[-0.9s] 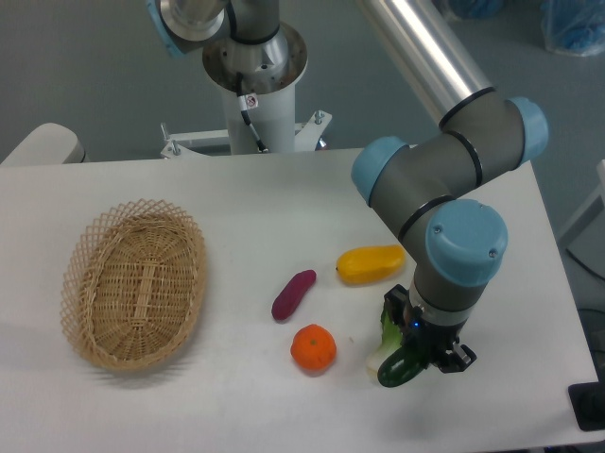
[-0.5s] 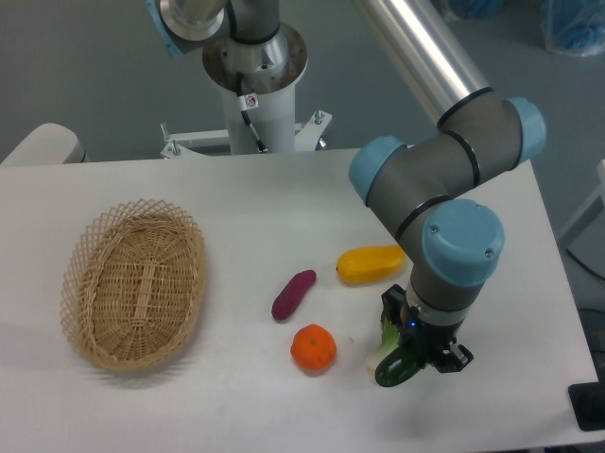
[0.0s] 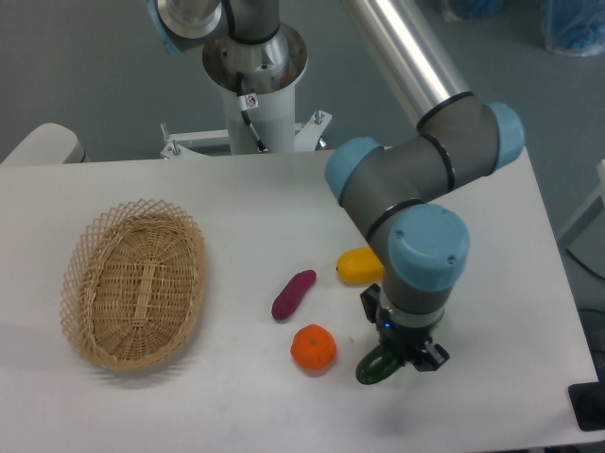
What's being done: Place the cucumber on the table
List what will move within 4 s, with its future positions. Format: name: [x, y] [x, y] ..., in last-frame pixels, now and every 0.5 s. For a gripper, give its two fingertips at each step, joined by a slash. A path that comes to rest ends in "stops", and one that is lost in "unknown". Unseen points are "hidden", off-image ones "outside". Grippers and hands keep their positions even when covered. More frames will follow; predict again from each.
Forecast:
green cucumber: [402, 350] [363, 334] [318, 319] [274, 310] [246, 329] [241, 340] [245, 342] stops
gripper: [401, 356]/[394, 348] [360, 340]/[353, 333] [321, 323]/[314, 316] [273, 318]/[264, 312] [251, 337]/[234, 331] [265, 352]/[216, 333] [270, 356]/[220, 337] [337, 360]/[291, 326] [418, 367]/[375, 323]

